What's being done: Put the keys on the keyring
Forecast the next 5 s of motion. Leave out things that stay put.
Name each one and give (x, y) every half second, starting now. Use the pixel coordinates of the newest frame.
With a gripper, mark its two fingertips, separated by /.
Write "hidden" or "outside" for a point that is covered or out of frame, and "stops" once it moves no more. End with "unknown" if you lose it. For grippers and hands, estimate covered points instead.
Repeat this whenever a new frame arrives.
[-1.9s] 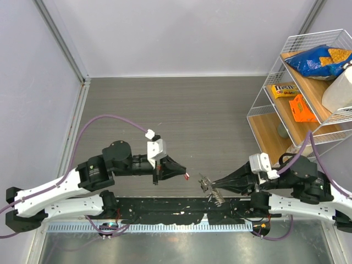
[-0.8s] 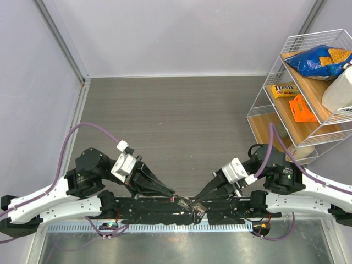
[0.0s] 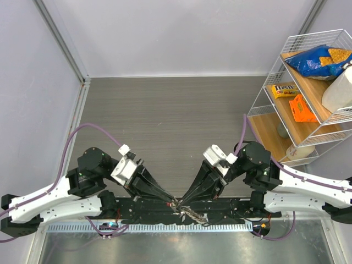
key with red tag: (169, 204) (165, 206) (162, 208) (161, 206) (161, 206) (156, 204) (163, 204) (167, 202) (176, 199) (187, 203) (196, 197)
metal keyring bunch: (187, 212) (178, 208) (176, 210) (178, 213) (178, 213) (173, 214) (168, 215) (172, 214) (179, 211) (191, 215) (195, 207)
robot's left gripper: (173, 199)/(173, 200) (168, 201)/(168, 202) (166, 201)/(166, 201) (166, 200)/(166, 200) (166, 200)/(166, 200) (167, 199)/(166, 200) (170, 197)/(170, 197) (175, 195)/(175, 195) (184, 184)/(182, 190) (183, 164)/(181, 180) (172, 155)/(171, 173)
robot's right gripper: (180, 202)/(180, 202) (175, 199)/(175, 199) (172, 200)/(172, 200) (172, 202)/(172, 201) (171, 202)/(171, 202) (169, 204)/(168, 203) (167, 207)/(166, 207) (171, 207)/(170, 207) (179, 205)/(178, 205) (190, 207)/(190, 207) (199, 201)/(199, 201)

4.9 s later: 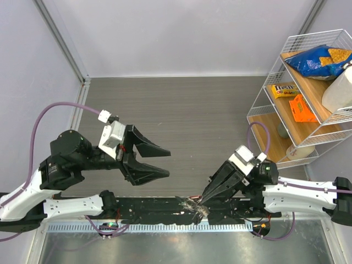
key with red tag: (195, 197) (203, 191) (198, 172) (192, 162) (187, 153) (186, 153) (183, 158) stops
metal keyring bunch: (194, 208) (200, 202) (193, 182) (188, 174) (189, 173) (188, 176) (184, 176) stops
robot's left gripper: (172, 154)/(171, 173) (177, 158)/(176, 175) (182, 161)/(180, 177) (181, 157)/(180, 173) (182, 153)/(183, 168) (181, 155)/(182, 162) (180, 160)/(180, 164) (180, 161)/(180, 165) (178, 159)/(178, 165) (180, 160)/(180, 165) (182, 164)/(182, 164)
robot's right gripper: (198, 202)/(198, 202) (205, 197)/(205, 196) (193, 178)/(193, 178) (191, 164)/(191, 164) (185, 157)/(185, 157) (183, 158)/(183, 158) (179, 162)/(179, 162) stops

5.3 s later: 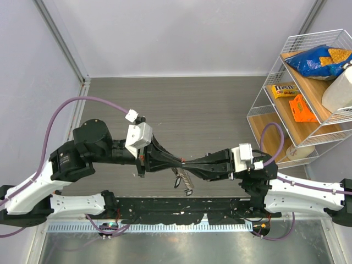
key with red tag: (183, 161) (188, 157) (187, 163) (186, 168) (185, 176) (182, 178) (182, 180) stops
metal keyring bunch: (183, 177) (181, 178) (183, 177) (182, 179) (182, 187) (177, 191) (179, 192) (178, 192) stops
robot's left gripper: (183, 164)/(183, 164) (184, 162)/(184, 163) (184, 165)/(184, 165) (184, 167)/(184, 167) (182, 175)/(182, 175) (179, 180)/(179, 180) (179, 181)/(179, 181) stops
robot's right gripper: (181, 165)/(181, 163) (185, 168)/(185, 161) (190, 167)/(190, 159) (191, 168)/(192, 160) (192, 178)/(191, 170) (187, 183)/(186, 175) (183, 182)/(182, 175) (183, 181)/(182, 175) (184, 181)/(183, 177) (182, 181)/(182, 179) (183, 181)/(182, 181)

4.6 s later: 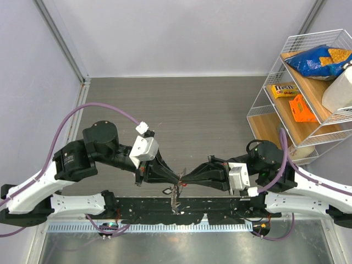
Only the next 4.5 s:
key with red tag: (183, 184) (182, 183) (183, 180) (185, 178) (187, 176) (191, 173) (192, 172) (197, 178) (205, 189) (214, 200)
metal keyring bunch: (176, 192) (177, 189) (179, 188) (181, 187) (182, 185) (182, 179) (184, 179) (181, 180) (171, 180) (162, 180)
robot's left gripper: (178, 182)/(178, 182) (176, 181)/(176, 181) (172, 174)/(172, 175) (181, 170)/(180, 177) (182, 170)/(181, 180) (177, 160)/(178, 169) (180, 163)/(179, 172) (182, 167)/(182, 176) (178, 163)/(178, 172) (169, 151)/(175, 158)
robot's right gripper: (181, 180)/(181, 180) (183, 182)/(183, 182) (190, 185)/(190, 185) (191, 181)/(191, 180) (186, 173)/(186, 172) (188, 167)/(188, 167) (187, 167)/(187, 167) (185, 164)/(185, 164) (193, 159)/(193, 159) (186, 168)/(193, 154)

